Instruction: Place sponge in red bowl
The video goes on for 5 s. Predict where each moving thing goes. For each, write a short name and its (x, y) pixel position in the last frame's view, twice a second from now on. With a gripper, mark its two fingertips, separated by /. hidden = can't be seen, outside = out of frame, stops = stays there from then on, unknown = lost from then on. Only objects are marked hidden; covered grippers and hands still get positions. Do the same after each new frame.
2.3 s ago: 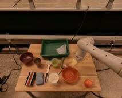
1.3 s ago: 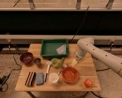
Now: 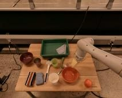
robot's right gripper: (79, 63)/(72, 69) (76, 58)/(68, 65) (68, 52)/(60, 59) (58, 53)/(50, 60) (52, 58)/(44, 65) (47, 64)/(39, 72) (44, 67)/(36, 76) (44, 69)/(36, 78) (44, 69)/(36, 78) (44, 69)/(37, 77) (43, 70)/(35, 78)

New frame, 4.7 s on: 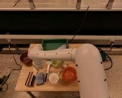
blue and green sponge: (40, 79) (40, 79) (40, 79) (40, 79) (40, 79) (39, 79) (41, 76) (43, 70) (52, 70) (57, 69) (55, 69)
robot's right gripper: (44, 69)/(36, 78) (43, 70)/(35, 78) (45, 70)/(37, 78) (44, 70)/(37, 79) (42, 73)/(39, 77) (41, 74)/(41, 75) (43, 72)/(42, 72) (45, 67)/(44, 67) (51, 61)/(51, 62) (61, 60)/(61, 61) (64, 61)/(60, 65)

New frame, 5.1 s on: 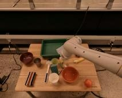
blue and green sponge: (55, 69) (55, 69) (55, 69) (55, 69) (55, 69) (55, 69) (55, 69) (55, 69) (55, 69) (56, 68) (60, 65)
light green cup: (55, 62) (55, 62) (55, 62) (55, 62) (55, 62) (55, 62) (55, 62) (55, 61) (55, 61) (55, 61) (56, 60)
robot's right gripper: (65, 61)/(59, 65) (63, 59)/(54, 67) (58, 60)/(49, 69) (59, 61)/(50, 69) (58, 62)/(49, 70) (59, 63)/(50, 70) (61, 63)/(52, 70) (61, 64)/(52, 71) (58, 67)/(54, 71) (57, 67)/(57, 68) (63, 64)/(63, 65)

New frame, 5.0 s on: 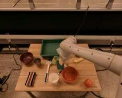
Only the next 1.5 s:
blue and green sponge: (60, 65) (65, 65) (67, 68) (72, 72)
robot's right gripper: (63, 64)/(63, 65) (68, 64)/(67, 65) (73, 66)/(67, 71) (78, 68)/(70, 75)

